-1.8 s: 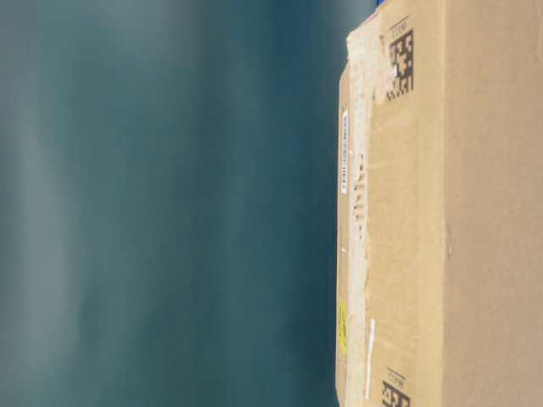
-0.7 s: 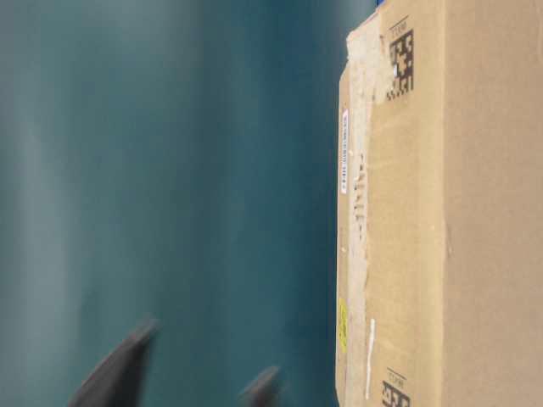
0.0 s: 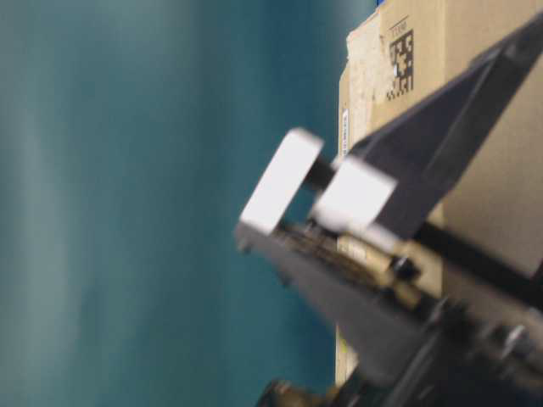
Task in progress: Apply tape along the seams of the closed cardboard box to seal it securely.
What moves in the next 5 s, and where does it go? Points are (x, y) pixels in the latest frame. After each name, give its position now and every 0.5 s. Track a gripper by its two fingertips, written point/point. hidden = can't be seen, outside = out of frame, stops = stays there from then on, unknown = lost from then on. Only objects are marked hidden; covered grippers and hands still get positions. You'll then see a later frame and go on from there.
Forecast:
strip of brown tape: hidden hidden hidden hidden hidden hidden (327, 188) (335, 192) (342, 198) (344, 203) (344, 206)
left gripper: (541, 13)/(541, 267) outside outside (538, 5)/(541, 15) (472, 60)/(478, 69) (387, 132)/(394, 139) (302, 203)/(311, 209) (296, 234)/(305, 241) (312, 246)/(319, 256) (319, 251)/(326, 262) (324, 254)/(331, 265)
right gripper: outside outside outside outside outside outside outside (87, 14)/(99, 13) (111, 71)/(123, 69) (165, 133)/(177, 129) (231, 180)/(244, 176)

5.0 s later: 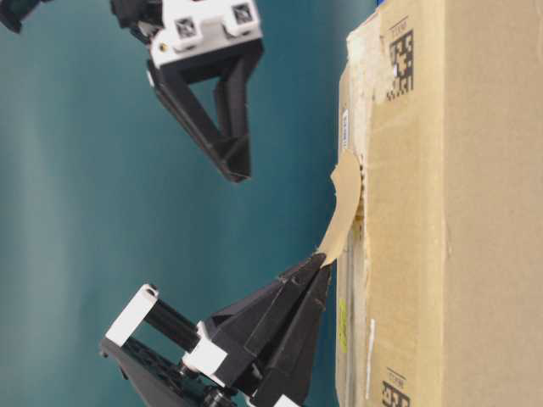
strip of brown tape: (344, 206) (347, 214) (348, 219) (350, 226) (353, 231) (362, 234) (367, 236) (355, 236) (353, 236) (354, 236) (371, 236)
left gripper: (324, 254)/(331, 265) (329, 259)/(336, 269) (334, 262)/(340, 273) (308, 245)/(349, 280) (296, 237)/(357, 289) (307, 246)/(362, 300) (316, 263)/(365, 310) (269, 281)/(327, 325) (268, 247)/(298, 267) (292, 218)/(303, 224) (362, 232)/(372, 240)
right gripper: (236, 181)/(249, 177) (341, 201)/(353, 195) (345, 203)/(356, 198) (350, 203)/(359, 198) (354, 202)/(364, 196) (361, 199)/(373, 192) (365, 197)/(377, 190) (350, 176)/(366, 169) (287, 210)/(298, 204) (287, 234)/(300, 227) (347, 241)/(358, 230)

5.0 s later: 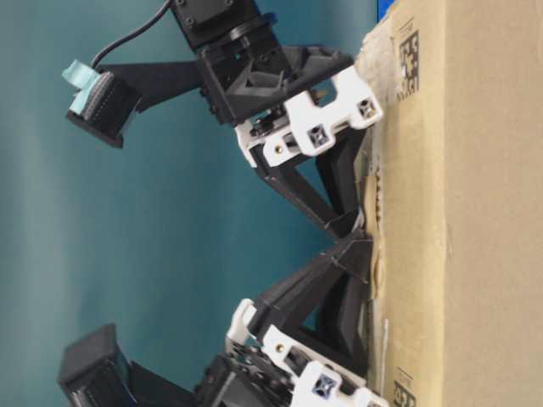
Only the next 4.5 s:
strip of brown tape: (371, 236) (372, 236) (366, 236) (358, 236) (374, 236) (376, 236) (370, 236) (362, 236) stops
left gripper: (361, 231)/(372, 238) (365, 269)/(374, 290) (360, 257)/(371, 275) (352, 231)/(366, 242) (373, 246)/(385, 254) (375, 273)/(387, 281) (354, 309)/(365, 316) (276, 376)/(288, 381) outside outside
right gripper: (346, 242)/(358, 231) (364, 203)/(373, 196) (353, 216)/(363, 209) (334, 244)/(346, 236) (366, 242)/(378, 235) (369, 210)/(380, 204) (330, 162)/(341, 157) (191, 86)/(202, 82) outside outside

